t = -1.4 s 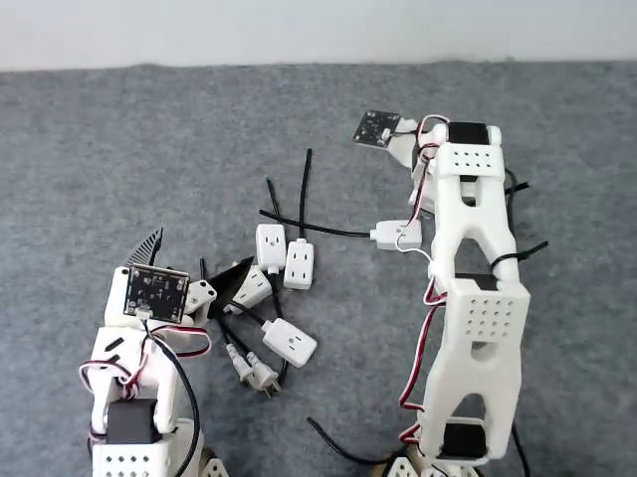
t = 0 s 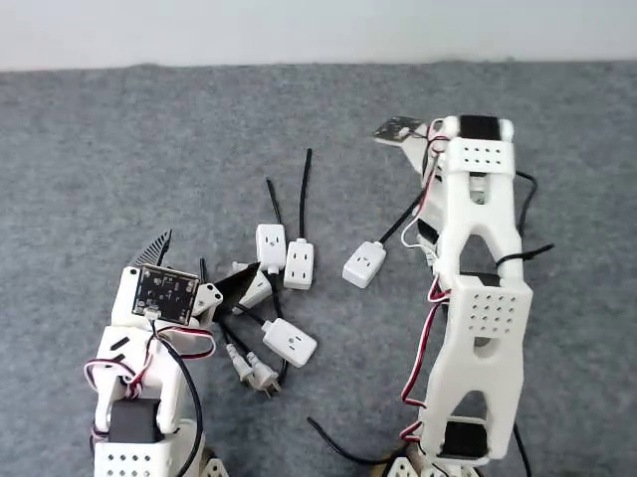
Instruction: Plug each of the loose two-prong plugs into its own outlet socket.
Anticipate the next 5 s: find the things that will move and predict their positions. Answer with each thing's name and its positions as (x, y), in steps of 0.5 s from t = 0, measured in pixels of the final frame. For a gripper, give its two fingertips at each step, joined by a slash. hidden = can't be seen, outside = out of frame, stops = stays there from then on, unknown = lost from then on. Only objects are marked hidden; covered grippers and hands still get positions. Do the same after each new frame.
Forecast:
left gripper: (171, 230)/(261, 262) (172, 230)/(261, 262) (172, 230)/(262, 262) (174, 230)/(263, 263) (177, 230)/(265, 265) (182, 234)/(268, 269) (184, 236)/(269, 271) (185, 240)/(269, 277) (188, 245)/(270, 283) stops
right gripper: (435, 234)/(447, 258) (427, 239)/(438, 265) (419, 245)/(429, 272) (415, 248)/(424, 277) stops

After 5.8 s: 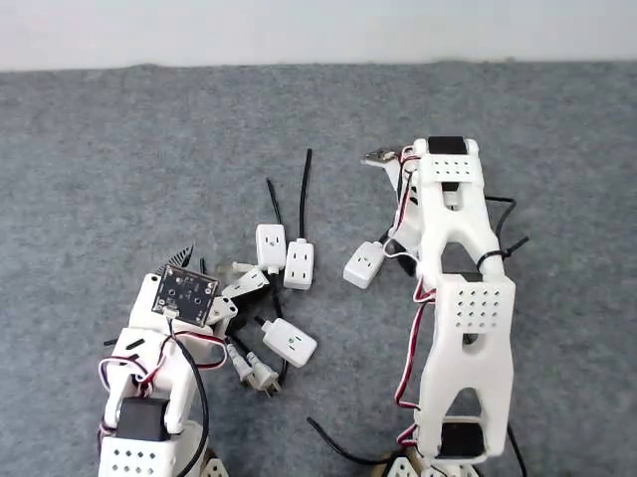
left gripper: (193, 245)/(271, 286) (177, 244)/(265, 275) (137, 228)/(252, 264) (179, 230)/(281, 289) (165, 223)/(263, 264) (165, 228)/(255, 264) (151, 232)/(244, 257) stops
right gripper: (418, 250)/(426, 280) (374, 207)/(388, 231) (343, 245)/(356, 270) (314, 272)/(325, 297) (311, 296)/(322, 321) (330, 318)/(342, 342) (354, 285)/(365, 309) (385, 238)/(395, 257) (391, 226)/(401, 246) (395, 226)/(404, 245) (387, 219)/(397, 238)

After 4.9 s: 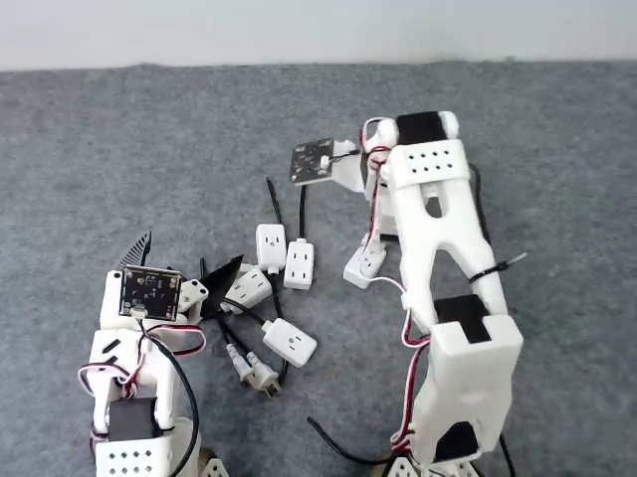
white socket with long black cord: (377, 247) (377, 247) (377, 249) (372, 255) (370, 256) (366, 257) (357, 262) (347, 270) (339, 275) (332, 280) (327, 281)
right gripper: (388, 218)/(398, 237) (383, 224)/(395, 238) (384, 228)/(395, 239) (378, 235)/(389, 245) (373, 237)/(384, 247) (366, 242)/(377, 252) (354, 252)/(365, 261) (341, 262)/(352, 270) (332, 269)/(343, 277) (322, 276)/(333, 283) (320, 276)/(331, 283)

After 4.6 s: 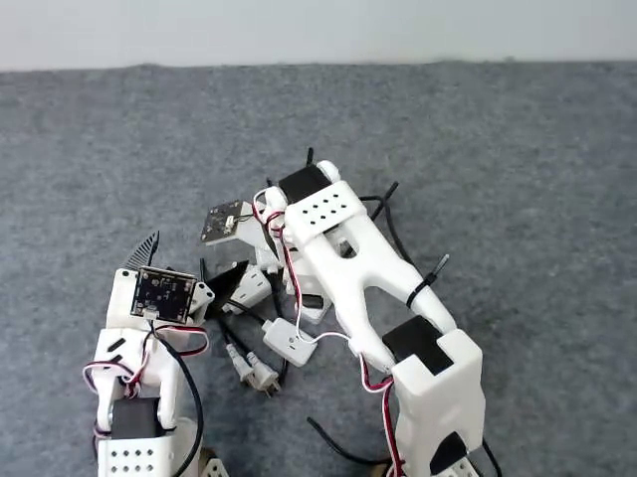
white socket with long black cord: (330, 281) (326, 280) (325, 280) (314, 297) (307, 303) stops
white grounded socket with black cord: (273, 330) (273, 330) (273, 330) (270, 334) (266, 338) stops
left gripper: (159, 231)/(249, 260) (159, 231)/(249, 260) (159, 231)/(249, 260) (158, 231)/(246, 261) (129, 235)/(225, 253) (122, 234)/(222, 250) (122, 232)/(225, 250) (121, 233)/(224, 249) (118, 234)/(221, 249) (118, 235)/(222, 249) (122, 232)/(227, 250)
right gripper: (320, 277)/(331, 284) (320, 276)/(331, 283) (320, 275)/(330, 282) (307, 286)/(318, 293) (300, 288)/(311, 297) (302, 289)/(313, 298) (305, 290)/(317, 300) (305, 289)/(317, 299) (301, 286)/(313, 296) (303, 286)/(315, 295) (308, 288)/(320, 297)

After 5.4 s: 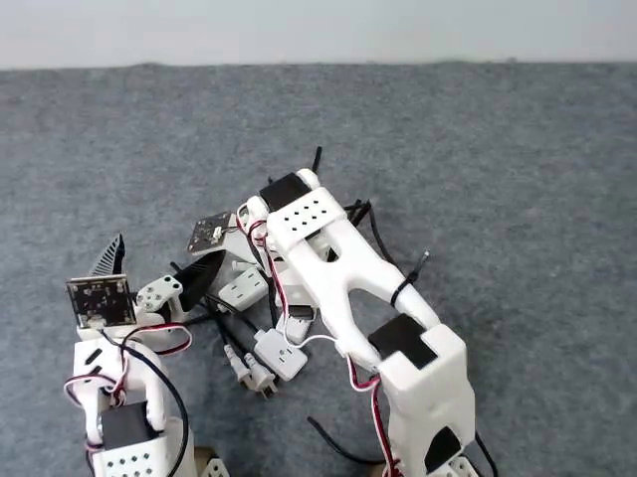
white socket with long black cord: (307, 303) (305, 304) (304, 306) (301, 306) (285, 306) (284, 305) stops
white socket with curved black cord: (226, 301) (226, 301) (226, 301) (224, 303) (211, 305) stops
left gripper: (120, 232)/(225, 249) (117, 237)/(219, 251) (116, 238)/(218, 251) (108, 241)/(212, 252) (89, 248)/(196, 253) (87, 249)/(193, 253) (84, 250)/(190, 253) (81, 251)/(187, 253) stops
right gripper: (307, 288)/(318, 297) (300, 287)/(312, 296) (298, 288)/(310, 297) (293, 289)/(305, 298) (278, 290)/(290, 300) (277, 290)/(289, 300) (274, 291)/(286, 301) (271, 293)/(283, 302) stops

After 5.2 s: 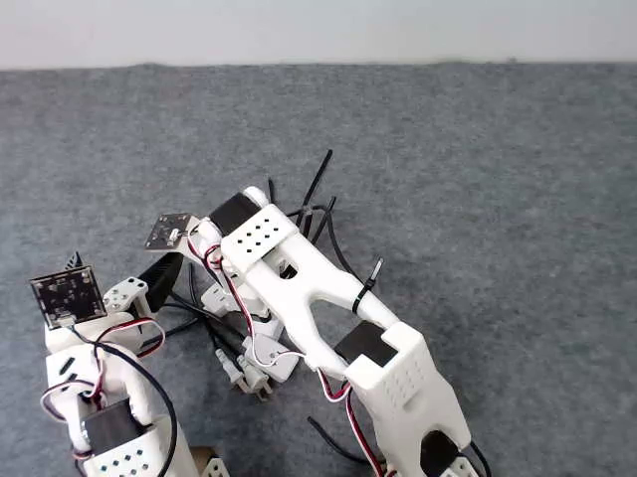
white socket with long black cord: (280, 304) (281, 305) (282, 306) (290, 310) (329, 332) (336, 336) stops
left gripper: (77, 251)/(183, 253) (81, 251)/(186, 254) (84, 251)/(190, 255) (75, 253)/(178, 250) (13, 267)/(108, 224) (25, 258)/(122, 221) (57, 243)/(157, 224) (90, 235)/(190, 231) (100, 230)/(201, 235) (104, 230)/(204, 236) (107, 233)/(206, 239)
right gripper: (268, 294)/(280, 304) (270, 295)/(282, 305) (273, 296)/(285, 306) (290, 314)/(302, 323) (364, 397)/(376, 403) (363, 360)/(376, 370) (343, 293)/(357, 308) (407, 191)/(426, 204) (577, 32)/(602, 34) (632, 0)/(635, 0) (635, 6)/(635, 16)

